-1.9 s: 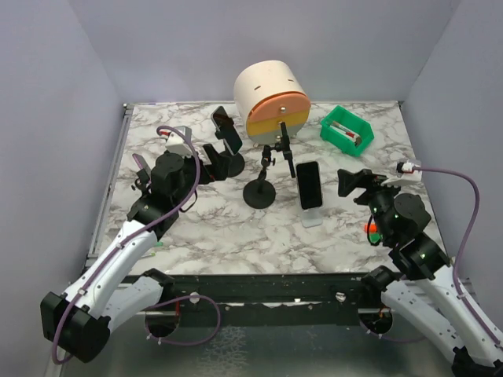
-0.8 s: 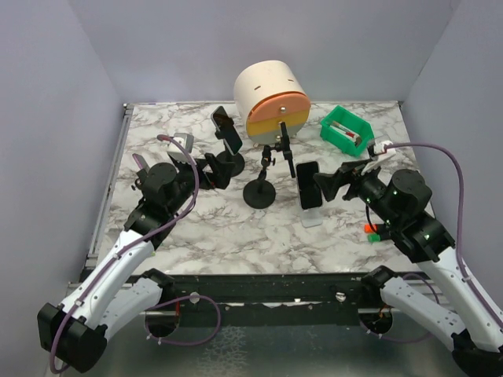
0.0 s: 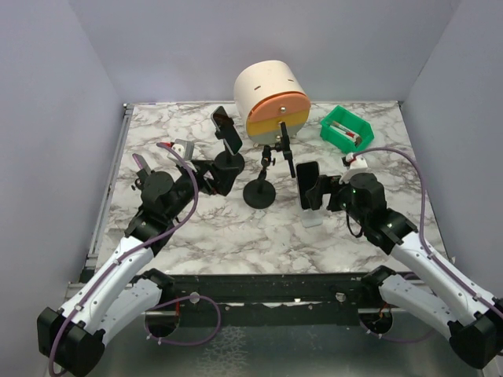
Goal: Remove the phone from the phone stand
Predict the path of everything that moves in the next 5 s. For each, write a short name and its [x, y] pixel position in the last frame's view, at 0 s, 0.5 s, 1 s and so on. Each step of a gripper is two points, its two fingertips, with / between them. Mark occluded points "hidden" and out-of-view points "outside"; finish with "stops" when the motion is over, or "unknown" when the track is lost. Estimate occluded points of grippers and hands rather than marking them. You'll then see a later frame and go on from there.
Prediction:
black phone with light rim: [309, 185] [309, 185] [309, 185] [309, 185] [310, 184] [313, 183] [328, 179] [356, 167] [352, 180] [349, 184] [347, 186]
robot's right gripper: [308, 192]/[334, 189] [304, 189]/[330, 187] [299, 185]/[324, 183] [298, 187]/[323, 184] [298, 188]/[323, 186] [301, 188]/[322, 185] [312, 184]/[334, 183] [347, 167]/[369, 173] [344, 179]/[364, 185] [337, 187]/[356, 192] [335, 186]/[359, 193]

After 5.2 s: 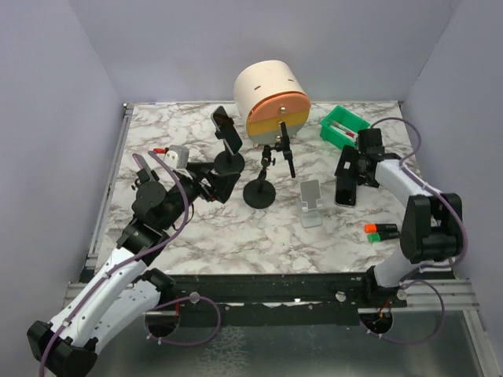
silver folding phone stand: [310, 203] [310, 203] [310, 203] [310, 203] [310, 203] [294, 222] [278, 240] [251, 234] hidden [207, 197] [199, 186]
robot's left gripper: [215, 163]/[239, 172] [218, 164]/[241, 172] [215, 162]/[240, 171] [215, 162]/[240, 170] [215, 162]/[240, 170] [215, 161]/[239, 170] [195, 158]/[222, 164] [178, 158]/[206, 159] [164, 162]/[192, 158] [155, 165]/[182, 159] [153, 165]/[180, 159]
robot's right gripper: [340, 175]/[365, 184] [324, 187]/[349, 189] [304, 199]/[329, 197] [298, 192]/[323, 190] [296, 193]/[319, 191] [301, 197]/[319, 195] [273, 228]/[291, 219] [231, 223]/[249, 214] [205, 210]/[224, 202] [191, 183]/[210, 176] [181, 175]/[200, 168]

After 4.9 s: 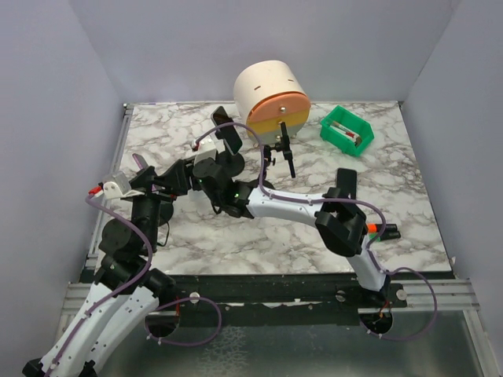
silver folding phone stand: [199, 185] [197, 188] [209, 200] stops
robot's left gripper: [153, 165]/[180, 159] [153, 165]/[180, 159] [156, 165]/[183, 159] [157, 166]/[184, 160] [174, 162]/[203, 159] [193, 166]/[223, 165] [201, 194]/[229, 192] [199, 192]/[228, 190] [201, 146]/[232, 153] [188, 158]/[219, 167] [233, 146]/[256, 164]
robot's right gripper: [181, 173]/[200, 166] [182, 179]/[200, 173] [193, 189]/[212, 185] [200, 195]/[223, 193] [215, 199]/[243, 195] [247, 238]/[266, 220] [258, 242]/[274, 220] [259, 241]/[275, 218] [278, 219]/[301, 210] [265, 210]/[281, 203] [278, 207]/[292, 194]

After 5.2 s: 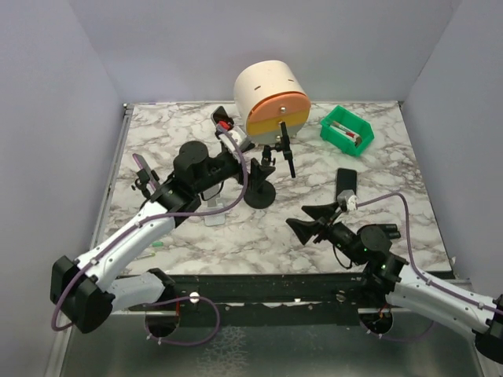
black round-base clamp stand: [264, 175] [264, 175] [264, 175] [265, 175] [263, 178] [262, 187] [267, 199] [274, 217] [274, 224] [269, 221] [266, 220]
slim black phone: [288, 149] [288, 149] [288, 149] [289, 150] [289, 156] [292, 173] [302, 194] [309, 215] [308, 221] [298, 207] [292, 201]
robot's left gripper: [255, 145]/[274, 166] [256, 144]/[269, 163] [265, 138]/[276, 156] [276, 154]/[281, 165] [276, 158]/[279, 164] [279, 174]/[280, 181] [290, 188]/[289, 197] [299, 213]/[296, 221] [296, 217]/[294, 224] [285, 205]/[284, 214] [280, 197]/[280, 214]
robot's right gripper: [287, 219]/[301, 207] [290, 227]/[302, 214] [291, 226]/[303, 213] [292, 223]/[305, 209] [297, 220]/[311, 206] [314, 204]/[331, 186] [312, 213]/[328, 189] [319, 217]/[336, 191] [319, 219]/[335, 193] [314, 218]/[331, 194] [296, 215]/[314, 193]

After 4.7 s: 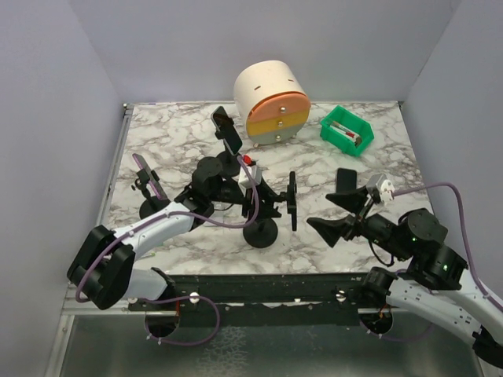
black round-base clamp stand: [266, 219] [266, 220] [266, 222] [265, 225] [261, 232] [263, 238] stops
slim black phone: [293, 201] [292, 200] [291, 206] [289, 216] [288, 219] [288, 230] [289, 233] [289, 235] [288, 236] [289, 233] [290, 231]
robot's left gripper: [283, 201]/[282, 214] [280, 196]/[280, 213] [279, 202]/[279, 207] [276, 213]/[275, 219] [275, 218]/[274, 225] [276, 227]/[273, 235] [276, 232]/[273, 239] [275, 231]/[272, 239] [275, 231]/[272, 238] [275, 228]/[273, 236] [277, 225]/[275, 233]
robot's right gripper: [307, 218]/[324, 195] [292, 213]/[310, 190] [284, 207]/[302, 185] [285, 224]/[297, 196] [279, 228]/[289, 199] [299, 241]/[304, 205] [291, 249]/[291, 211] [292, 247]/[293, 209] [287, 244]/[290, 209] [283, 240]/[286, 205] [281, 236]/[284, 208]

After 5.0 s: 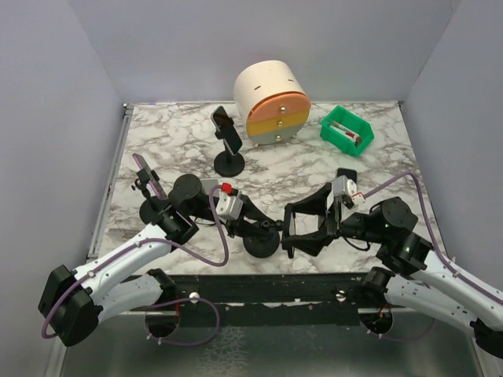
black round-base clamp stand: [265, 237] [274, 220] [275, 211] [275, 208] stops
slim black phone: [290, 231] [293, 213] [296, 200] [296, 192] [293, 186] [292, 181] [292, 180] [291, 181] [289, 184] [287, 188] [287, 191]
robot's left gripper: [277, 226]/[275, 233] [286, 201]/[286, 208] [287, 186]/[289, 194] [274, 167]/[283, 189] [251, 162]/[271, 188] [264, 176]/[282, 188] [275, 174]/[285, 181] [279, 178]/[283, 181] [276, 183]/[280, 186] [271, 185]/[273, 188] [270, 184]/[271, 187]
robot's right gripper: [281, 236]/[284, 208] [282, 209]/[295, 189] [284, 190]/[303, 177] [286, 180]/[308, 171] [280, 169]/[303, 163] [278, 167]/[302, 162] [277, 166]/[301, 161] [277, 166]/[301, 162] [276, 170]/[299, 165] [274, 176]/[296, 169] [276, 183]/[297, 173]

